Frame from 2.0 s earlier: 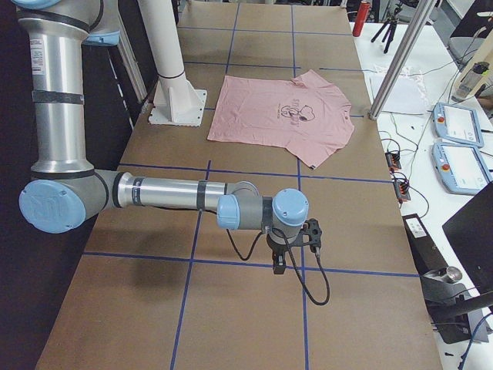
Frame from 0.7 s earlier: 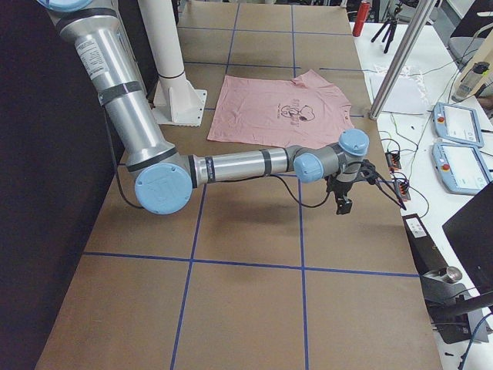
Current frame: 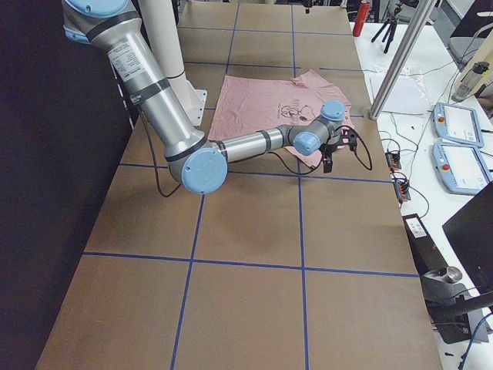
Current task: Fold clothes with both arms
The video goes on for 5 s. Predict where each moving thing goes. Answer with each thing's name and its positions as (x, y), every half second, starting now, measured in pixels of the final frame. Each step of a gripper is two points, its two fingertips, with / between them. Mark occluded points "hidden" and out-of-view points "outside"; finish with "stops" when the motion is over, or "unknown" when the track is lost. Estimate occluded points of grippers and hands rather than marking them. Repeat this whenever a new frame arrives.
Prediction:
robot's left gripper: (309, 10)/(306, 16) (310, 11)/(307, 17) (310, 11)/(308, 17) (310, 11)/(308, 17) (310, 11)/(308, 17) (310, 11)/(308, 17) (310, 11)/(308, 17) (310, 11)/(308, 17) (311, 11)/(309, 17) (313, 27)/(313, 33) (307, 56)/(309, 63)
robot's right gripper: (323, 155)/(325, 172) (315, 157)/(317, 173) (313, 158)/(315, 174) (312, 159)/(314, 173) (312, 163)/(313, 169) (316, 155)/(316, 156) (314, 127)/(314, 128) (320, 114)/(320, 115) (318, 112)/(319, 117) (314, 102)/(314, 116) (307, 113)/(306, 128)

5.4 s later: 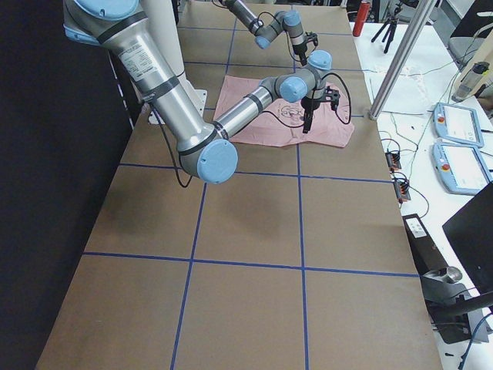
robot's left gripper: (304, 67)/(305, 75) (304, 69)/(306, 77) (308, 67)/(309, 75) (310, 69)/(312, 76) (310, 69)/(312, 76) (310, 71)/(312, 76) (310, 74)/(310, 74) (311, 75)/(311, 75) (316, 85)/(316, 86) (312, 97)/(313, 99) (306, 92)/(310, 97)

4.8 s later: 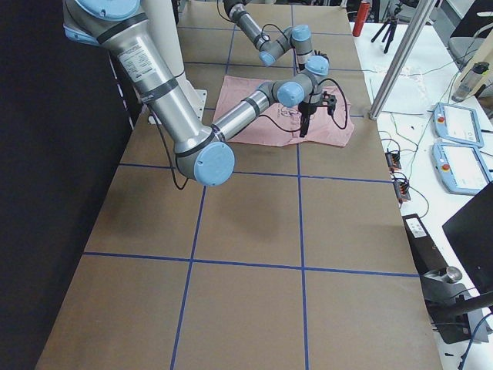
robot's left gripper: (309, 95)/(312, 100) (294, 79)/(297, 86) (281, 62)/(282, 69) (280, 59)/(280, 67) (279, 60)/(279, 67) (279, 60)/(279, 67) (279, 60)/(279, 67) (279, 60)/(279, 67) (274, 62)/(275, 69) (244, 69)/(248, 76) (230, 73)/(234, 81)
robot's right gripper: (302, 122)/(301, 137) (280, 120)/(277, 135) (246, 120)/(240, 134) (220, 130)/(214, 143) (213, 133)/(207, 146) (211, 133)/(205, 146) (209, 137)/(206, 144) (207, 140)/(207, 140) (208, 136)/(208, 136) stops

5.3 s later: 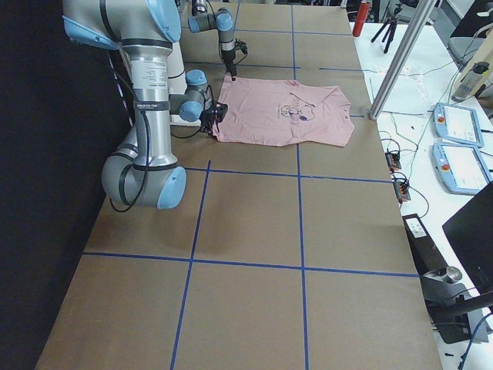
pink t-shirt: (281, 113) (281, 113) (281, 113) (281, 113) (273, 111) (264, 108) (255, 107) (266, 108) (276, 109) (282, 108) (287, 107)
robot's left gripper: (228, 74)/(233, 82) (226, 74)/(230, 82) (226, 77)/(229, 82) (227, 79)/(227, 80) (223, 74)/(223, 74) (205, 64)/(205, 64) (200, 60)/(200, 60) (221, 59)/(221, 60) (252, 62)/(252, 63) (281, 61)/(281, 61) (298, 68)/(298, 68)
robot's right gripper: (211, 135)/(211, 135) (211, 135)/(211, 135) (211, 135)/(211, 135) (212, 136)/(212, 136) (209, 135)/(209, 135) (194, 130)/(194, 130) (193, 126)/(193, 126) (231, 123)/(231, 123) (273, 121)/(273, 121) (303, 124)/(303, 124) (316, 129)/(316, 129)

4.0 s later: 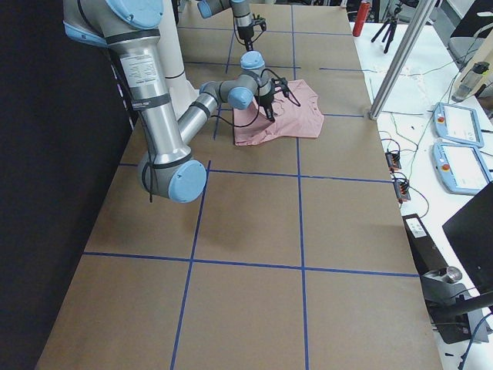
pink t-shirt: (276, 109) (282, 108) (287, 107) (288, 107) (290, 106) (290, 106) (290, 106) stops
robot's left gripper: (251, 62)/(251, 63) (281, 61)/(281, 61) (298, 68)/(298, 68) (302, 71)/(302, 71) (304, 70)/(304, 70) (305, 70)/(305, 71) (303, 67)/(306, 72) (302, 62)/(306, 69) (301, 61)/(305, 68) stops
robot's right gripper: (272, 120)/(272, 121) (302, 124)/(302, 124) (316, 129)/(316, 129) (318, 132)/(318, 132) (321, 130)/(321, 130) (321, 128)/(321, 128) (316, 126)/(320, 135) (290, 124)/(290, 140) (267, 125)/(265, 139) (262, 129)/(261, 141) (262, 136)/(262, 140)

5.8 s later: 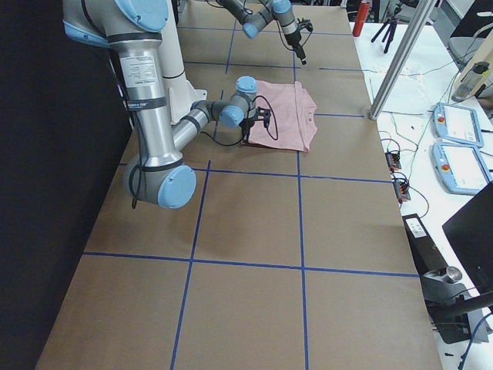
pink t-shirt: (280, 116) (257, 125) (240, 132) (240, 132) (240, 132) (240, 132) (240, 132) (243, 128) (250, 121) (265, 115) (280, 109)
robot's left gripper: (299, 59)/(303, 66) (297, 59)/(301, 65) (287, 62)/(291, 69) (252, 78)/(258, 85) (241, 88)/(248, 96) (240, 89)/(246, 97) (242, 93)/(244, 96) (246, 93)/(246, 93) (270, 84)/(270, 84) (299, 83)/(299, 83) (318, 86)/(318, 86)
robot's right gripper: (245, 142)/(245, 143) (200, 142)/(200, 142) (192, 132)/(191, 138) (225, 110)/(221, 126) (236, 106)/(233, 122) (238, 105)/(234, 122) (238, 105)/(234, 122) stops

